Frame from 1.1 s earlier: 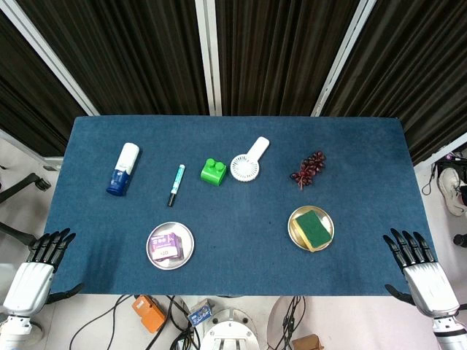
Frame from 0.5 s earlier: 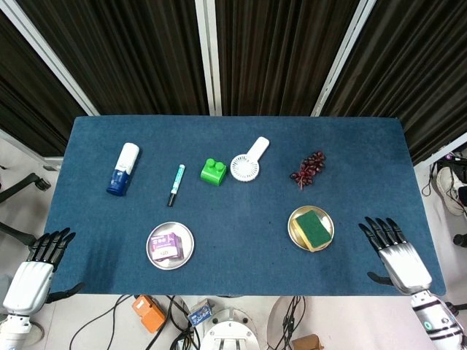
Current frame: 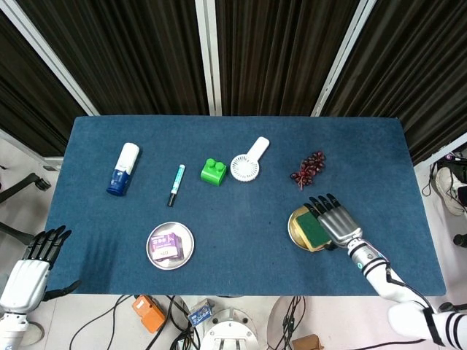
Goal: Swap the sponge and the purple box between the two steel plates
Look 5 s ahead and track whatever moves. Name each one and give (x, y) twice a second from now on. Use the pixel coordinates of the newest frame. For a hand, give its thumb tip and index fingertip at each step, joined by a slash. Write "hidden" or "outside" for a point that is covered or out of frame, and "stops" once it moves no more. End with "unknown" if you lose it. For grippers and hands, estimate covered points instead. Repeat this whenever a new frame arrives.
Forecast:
green and yellow sponge: (312, 230) (309, 227) (304, 221) (244, 222) (230, 227) stops
purple box: (166, 246) (166, 246) (166, 246) (166, 246) (166, 246) (166, 246) (166, 246) (174, 242) (228, 260) (250, 269) (251, 271)
left robot hand: (80, 281)/(71, 231) (80, 281)/(70, 231) (80, 281)/(71, 231) (81, 284)/(72, 233) (98, 289)/(96, 238) (145, 273)/(149, 230) (166, 268)/(172, 227) (176, 258)/(180, 226) (228, 276)/(237, 246) (248, 273)/(258, 239) (243, 257)/(253, 216)
right robot hand: (326, 247)/(304, 204) (315, 245)/(295, 212) (303, 235)/(293, 206) (247, 238)/(230, 208) (249, 247)/(229, 205) (331, 262)/(329, 211) (377, 281)/(385, 228) (377, 281)/(383, 227) (378, 278)/(385, 225) (381, 276)/(388, 223) (382, 276)/(389, 223)

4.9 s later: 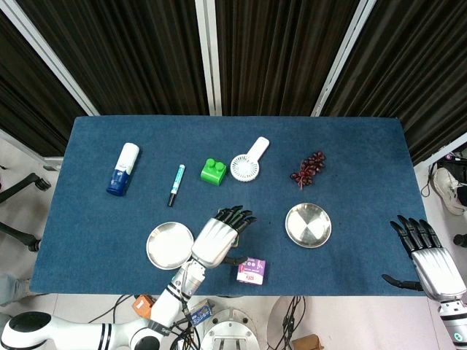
green and yellow sponge: (228, 227) (228, 227) (228, 227) (227, 229) (178, 239) (171, 242) (168, 245) stops
purple box: (251, 271) (251, 271) (251, 271) (251, 271) (251, 271) (251, 271) (251, 271) (251, 271) (253, 267) (262, 248) (300, 222)
left robot hand: (246, 259)/(255, 219) (233, 249)/(243, 207) (232, 248)/(241, 208) (228, 246)/(237, 211) (177, 260)/(190, 220) (171, 263)/(182, 219) (163, 266)/(173, 217) (136, 267)/(143, 216) (108, 265)/(106, 214) stops
right robot hand: (382, 276)/(390, 222) (379, 279)/(385, 225) (381, 279)/(387, 225) (382, 279)/(388, 225) (383, 280)/(390, 226) (376, 281)/(381, 227) (348, 282)/(343, 231) (301, 287)/(283, 239) (260, 286)/(238, 243) (266, 263)/(251, 229) (301, 238)/(292, 205)

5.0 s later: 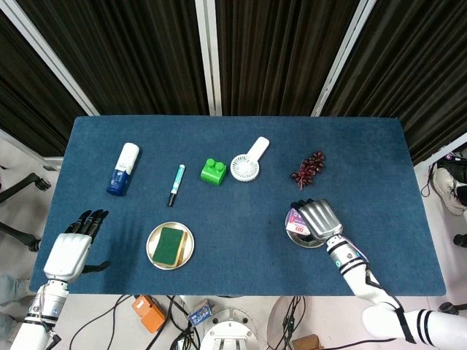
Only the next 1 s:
left robot hand: (109, 262)/(108, 212) (110, 262)/(108, 211) (83, 273)/(70, 222)
right robot hand: (301, 238)/(292, 205) (317, 246)/(296, 203) (369, 254)/(364, 205)

